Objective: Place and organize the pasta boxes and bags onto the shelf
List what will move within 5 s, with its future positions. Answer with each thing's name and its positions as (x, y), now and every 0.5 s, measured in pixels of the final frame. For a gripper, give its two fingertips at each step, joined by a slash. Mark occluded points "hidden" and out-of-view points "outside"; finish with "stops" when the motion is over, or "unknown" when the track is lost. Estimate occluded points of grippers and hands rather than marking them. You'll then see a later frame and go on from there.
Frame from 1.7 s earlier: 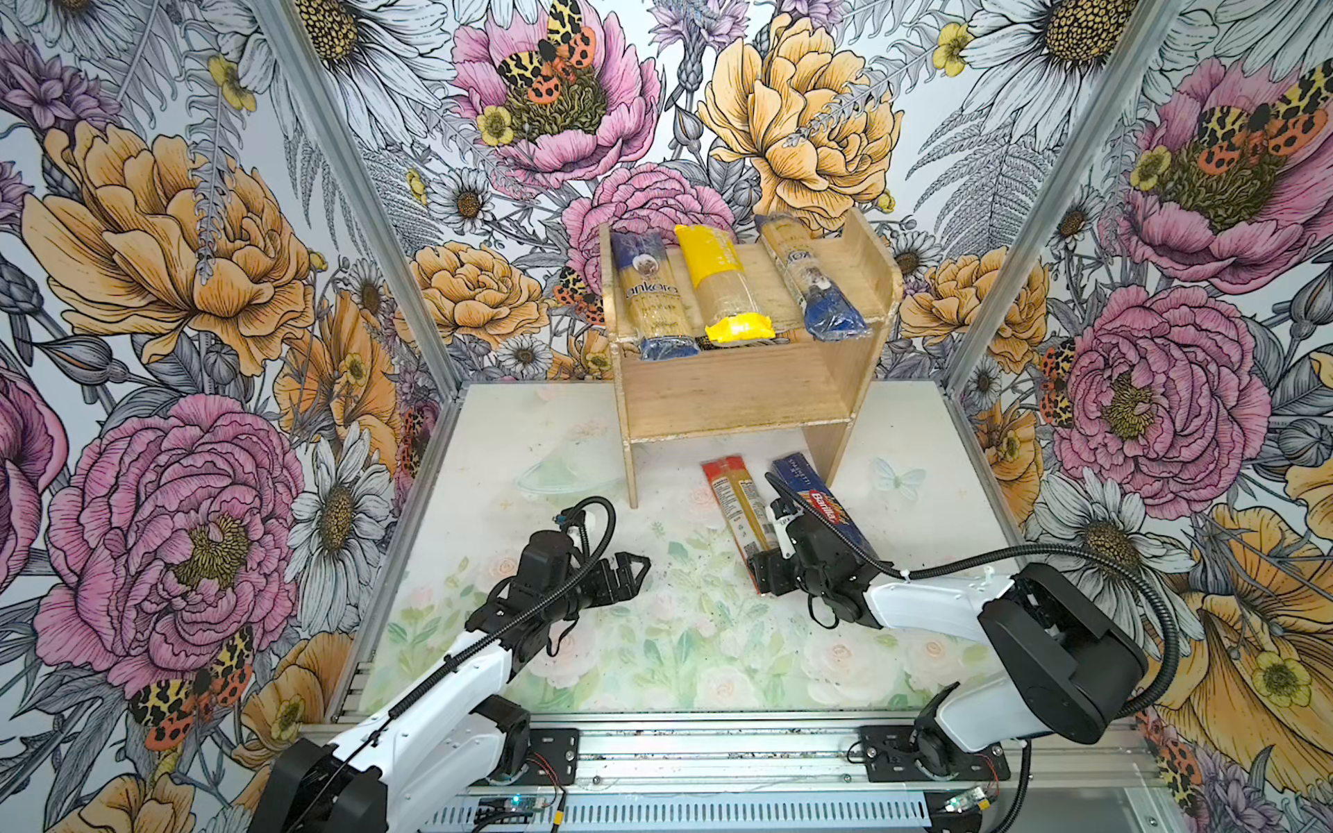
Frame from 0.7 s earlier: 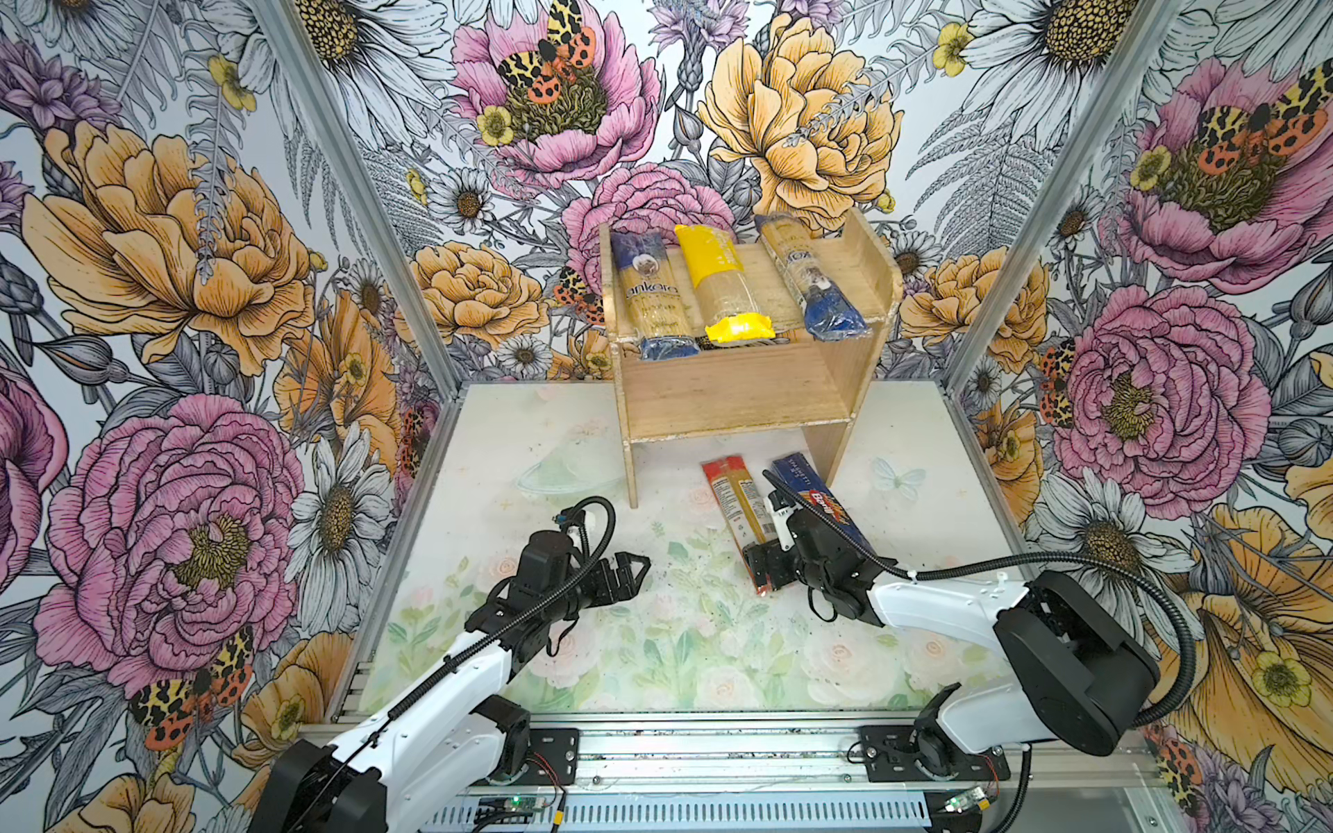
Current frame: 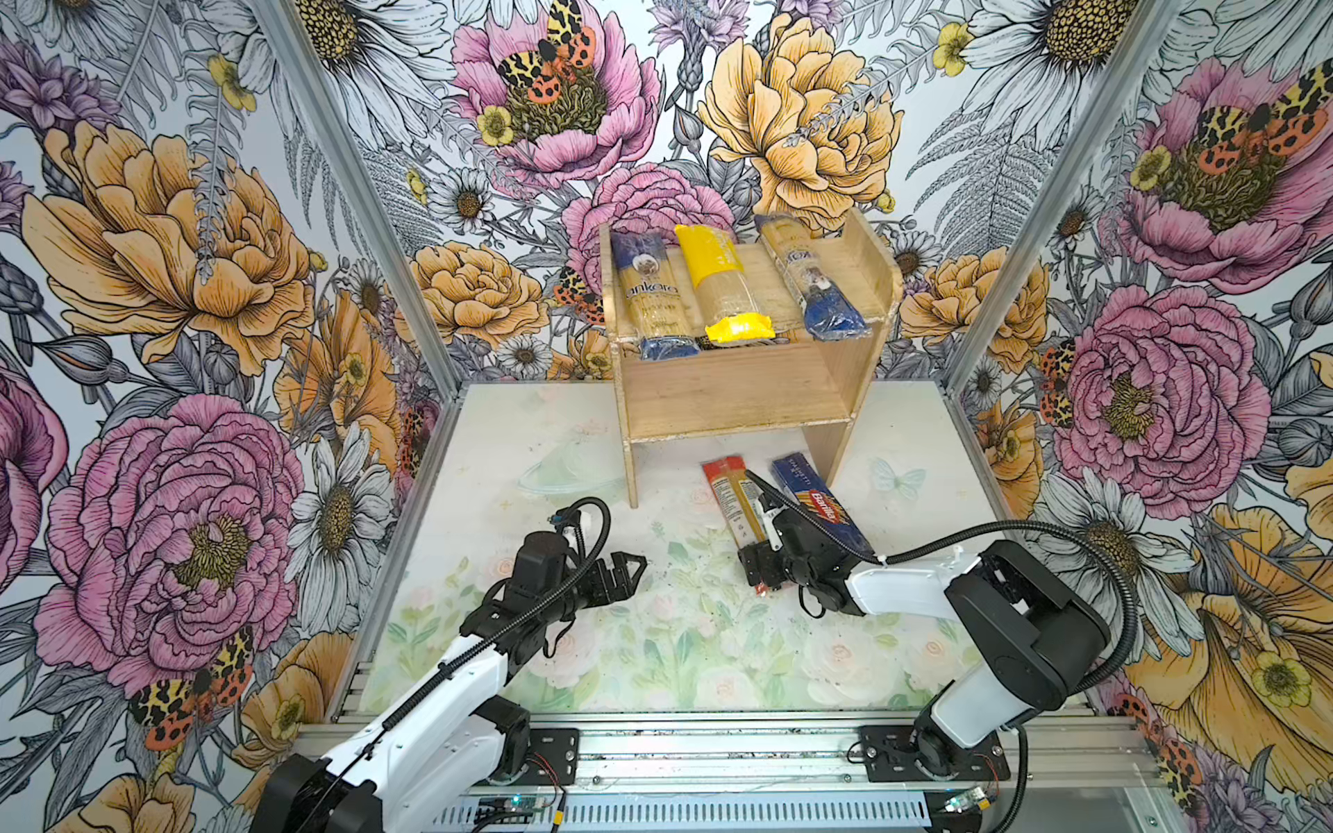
red spaghetti bag: (744, 523) (744, 523) (745, 523) (746, 523) (748, 523) (753, 529) (760, 534) (769, 530) (774, 519) (770, 514) (763, 507)
right gripper: (742, 550)/(771, 544) (743, 557)/(769, 551) (747, 562)/(768, 556) (753, 564)/(766, 557) (755, 563)/(768, 556) (763, 566)/(776, 560) (773, 570)/(787, 564) (786, 569)/(800, 562) (792, 559)/(806, 553) (790, 554)/(805, 548) (784, 548)/(800, 542)

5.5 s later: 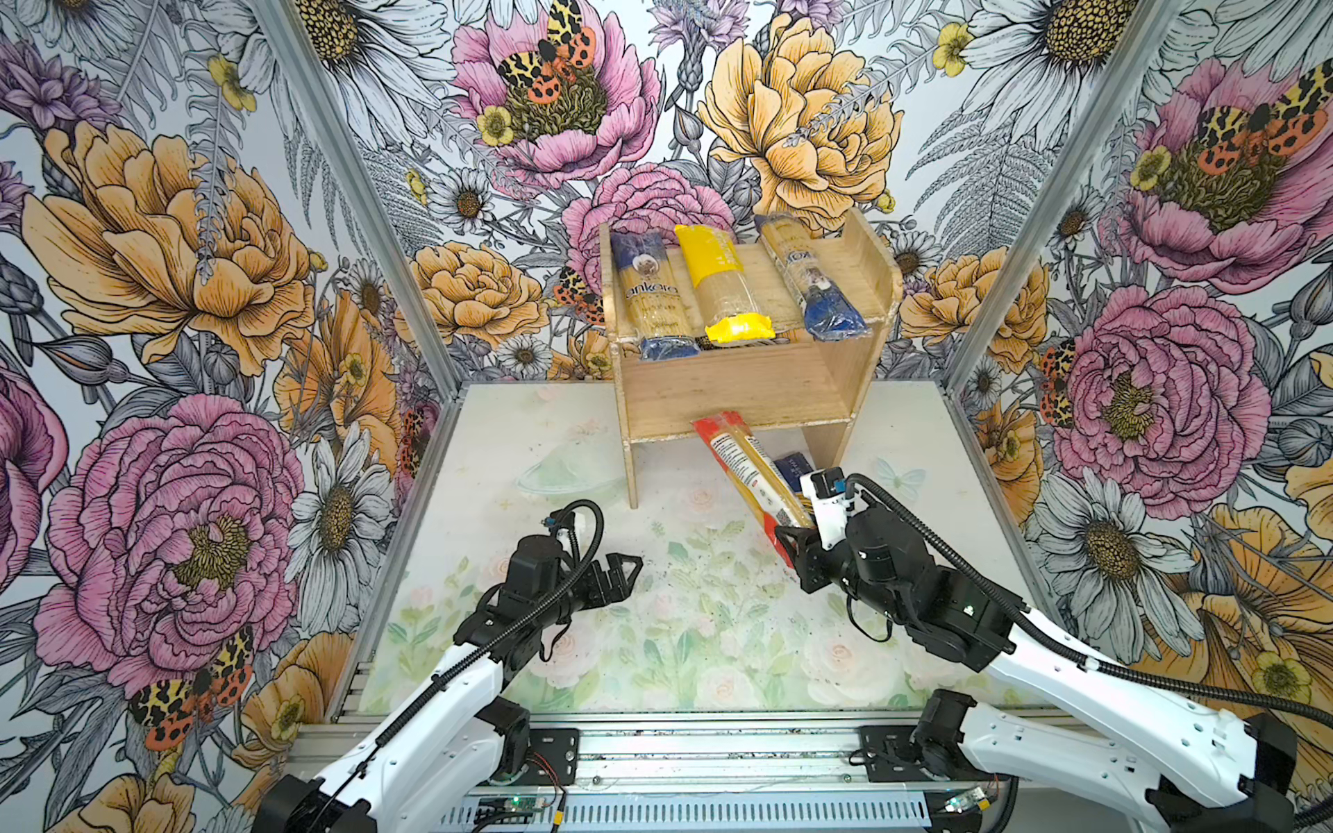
red spaghetti bag: (758, 489) (748, 452) (746, 425) (743, 402) (730, 389) (722, 382) (714, 376) stops
right gripper: (777, 533)/(794, 527) (762, 497)/(779, 493) (757, 472)/(774, 469) (752, 455)/(767, 453) (736, 447)/(751, 443) (726, 439)/(739, 435) (715, 434)/(727, 430) (710, 431)/(723, 427) (707, 429)/(720, 425) stops

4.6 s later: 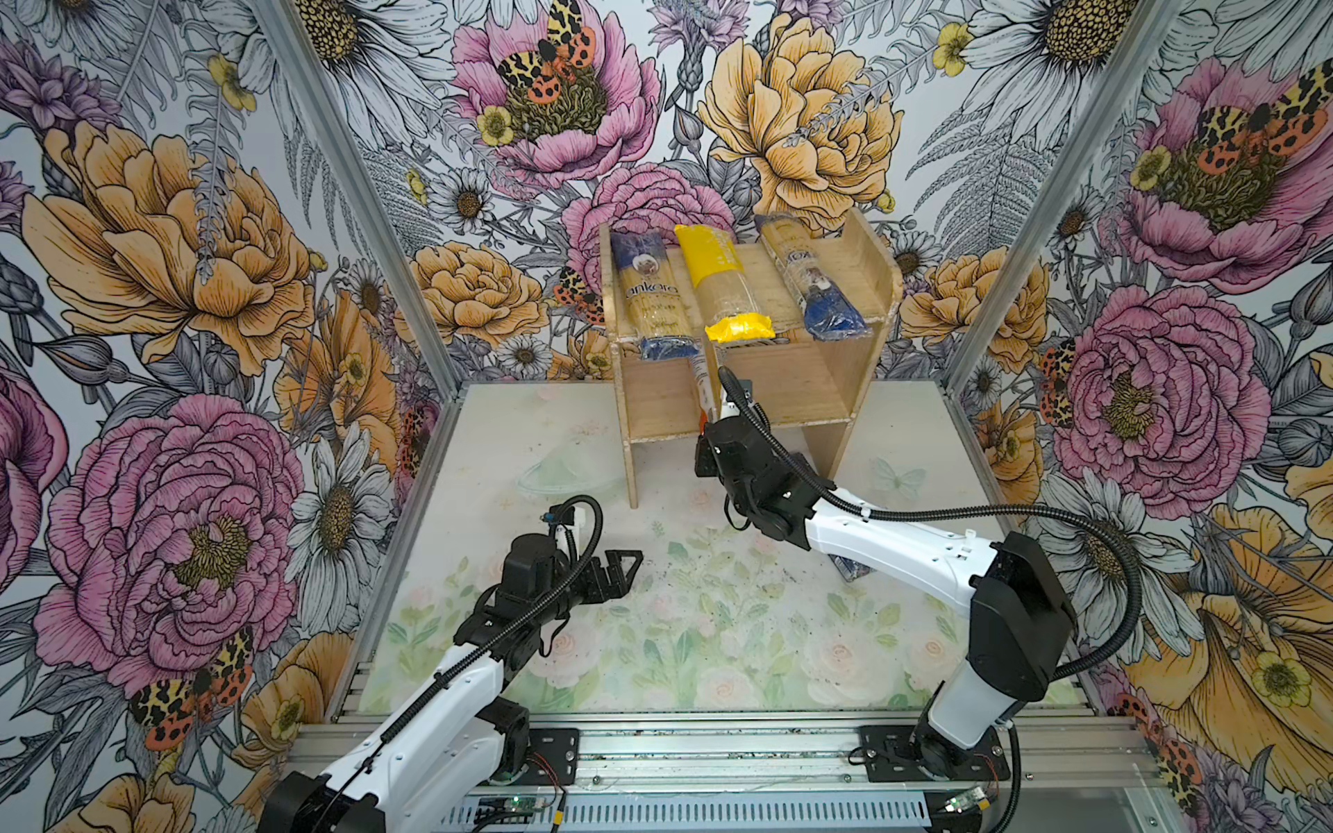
right gripper: (704, 427)/(716, 423) (702, 423)/(714, 419) (699, 419)/(712, 415) (697, 416)/(710, 412) (696, 416)/(709, 412) (691, 410)/(710, 408) (688, 402)/(714, 402) (688, 399)/(721, 402) (721, 448)/(759, 439) (764, 497)/(802, 486) (805, 526)/(840, 521)

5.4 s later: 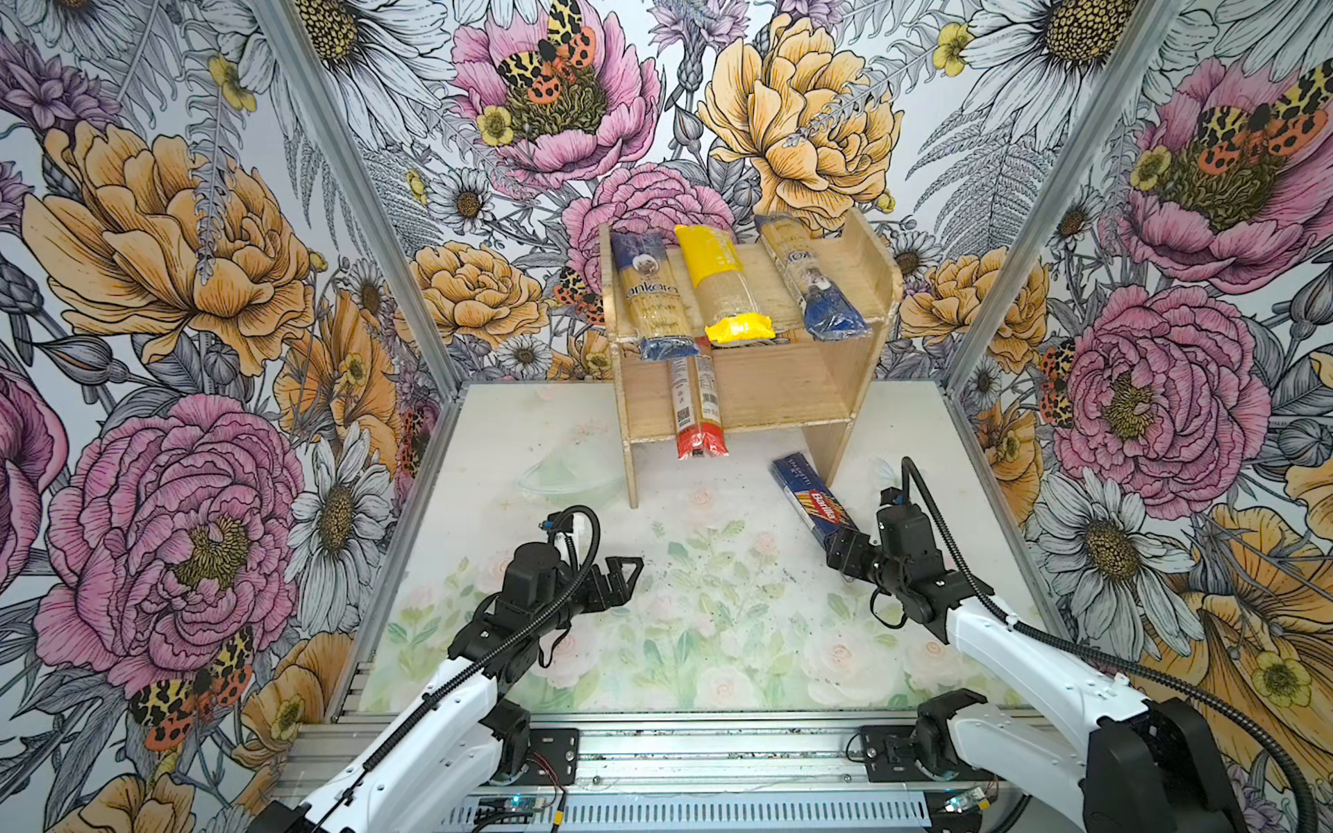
right gripper: (825, 539)/(858, 531) (819, 543)/(853, 535) (814, 546)/(847, 538) (808, 550)/(841, 541) (803, 547)/(835, 540) (798, 544)/(830, 538) (793, 542)/(824, 538) (789, 545)/(820, 541) (790, 550)/(819, 546) stops

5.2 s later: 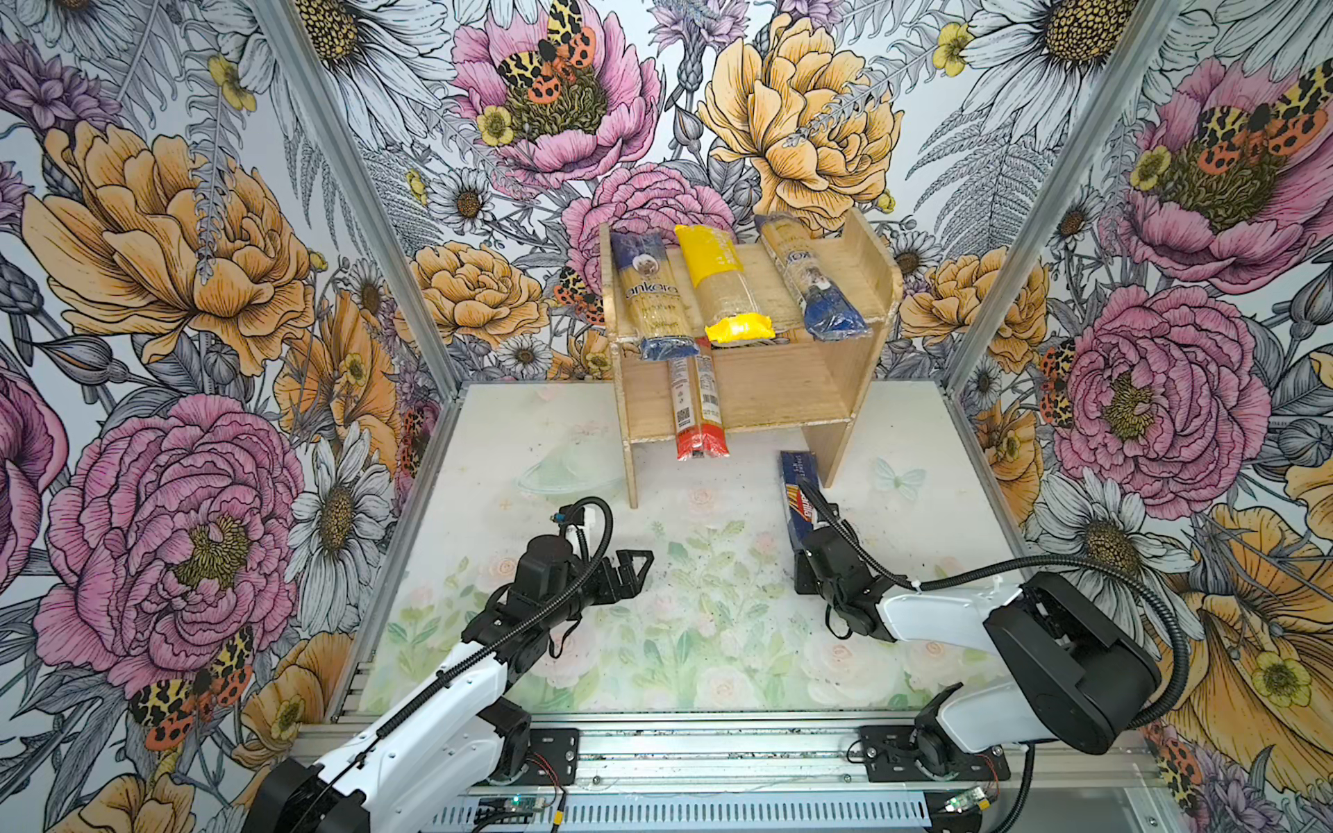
blue Barilla pasta box: (806, 512) (809, 518) (811, 524) (814, 530) (816, 534) (813, 536) (807, 540) stops
right gripper: (798, 556)/(819, 552) (803, 563)/(823, 559) (808, 570)/(827, 566) (813, 575)/(832, 571) (816, 579)/(835, 575) stops

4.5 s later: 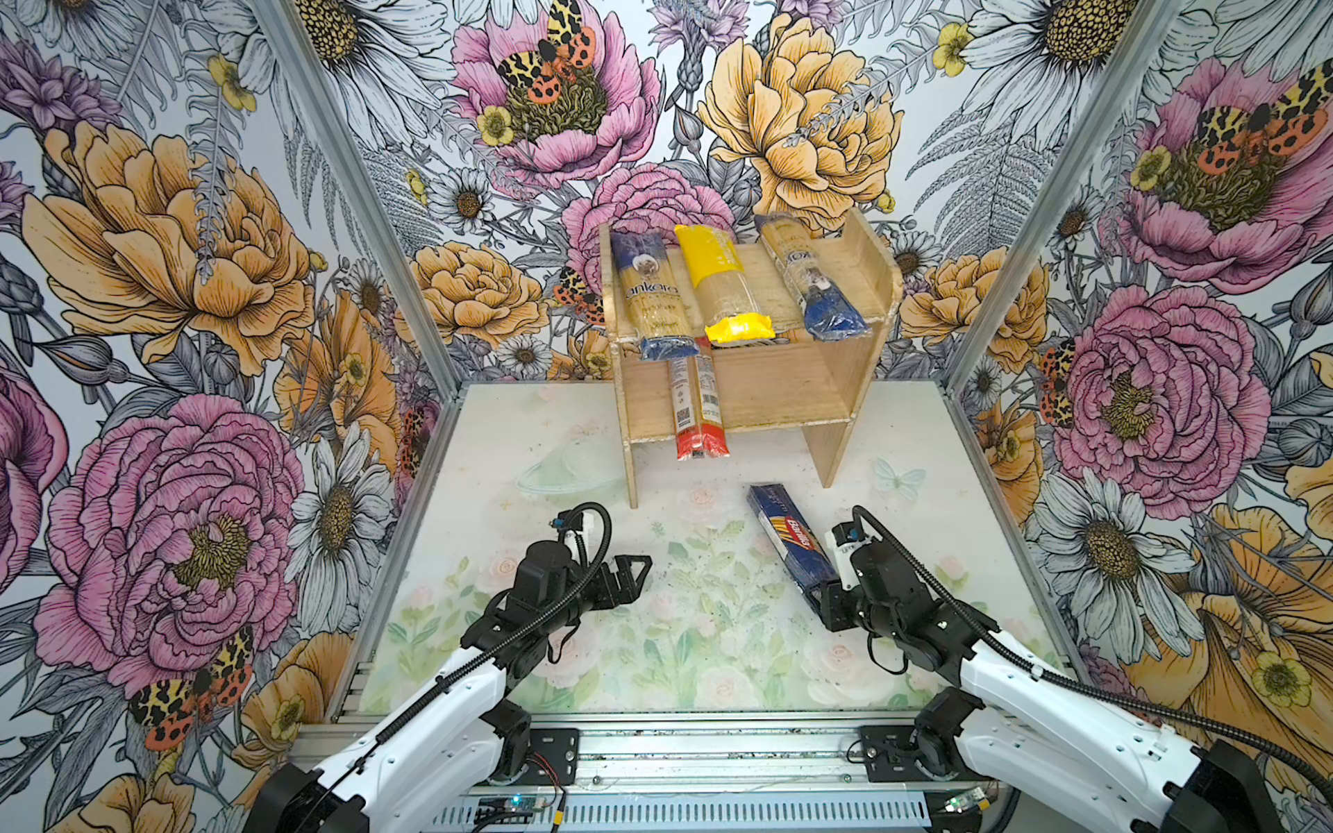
blue Barilla pasta box: (798, 544) (800, 537) (800, 534) (800, 523) (812, 512) (816, 500) (824, 474) (828, 449) (827, 427) (819, 403) (805, 388)
right gripper: (810, 589)/(831, 581) (814, 589)/(835, 581) (816, 589)/(837, 579) (816, 583)/(839, 573) (831, 575)/(854, 564) (837, 562)/(860, 552) (840, 539)/(864, 530) (840, 515)/(865, 508) (836, 492)/(861, 485) (822, 466)/(847, 461) (805, 454)/(829, 448)

